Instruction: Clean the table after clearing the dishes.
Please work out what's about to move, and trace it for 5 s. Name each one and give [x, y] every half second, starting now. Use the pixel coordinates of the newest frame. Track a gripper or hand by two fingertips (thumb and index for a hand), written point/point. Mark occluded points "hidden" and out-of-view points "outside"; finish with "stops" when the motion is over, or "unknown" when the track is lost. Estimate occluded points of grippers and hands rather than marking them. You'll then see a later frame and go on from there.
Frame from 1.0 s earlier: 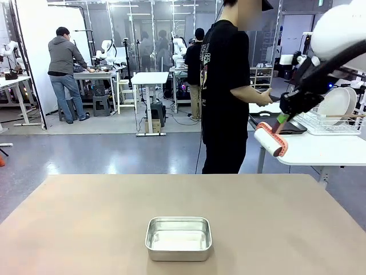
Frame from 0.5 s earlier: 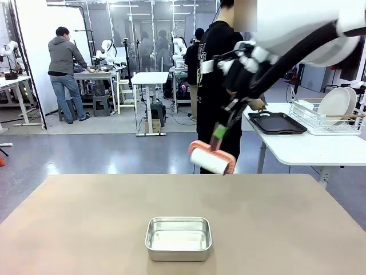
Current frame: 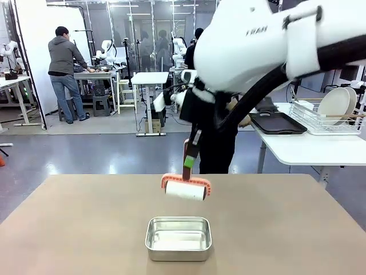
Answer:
pink lint roller: [186, 179] [175, 198] [177, 204] [180, 213] [179, 220] stops
human hand on the left: [250, 119]/[247, 125] [238, 134]/[234, 140] [242, 135]/[237, 140] outside outside [141, 158]/[139, 163] [153, 157]/[151, 162] [154, 165]/[152, 170] [155, 168]/[153, 174] [140, 166]/[138, 171] [145, 168]/[143, 173]
robot's right gripper: [190, 162]/[188, 166] [177, 185]/[176, 190] [177, 183]/[177, 189] [182, 195]/[182, 201] [181, 203]/[180, 208] [183, 204]/[182, 209] [181, 206]/[181, 211] [181, 206]/[181, 211] [183, 202]/[182, 215] [184, 197]/[183, 215] [182, 185]/[181, 207]

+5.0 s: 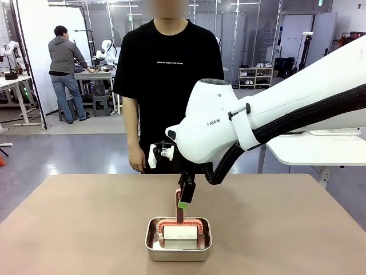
robot's right gripper: [182, 185]/[181, 207] [182, 185]/[181, 206] [182, 185]/[181, 206] [182, 185]/[181, 206] [182, 185]/[181, 206] [182, 185]/[181, 206] [200, 154]/[194, 164] [238, 147]/[232, 135] [280, 150]/[279, 129] [355, 170]/[355, 147] outside

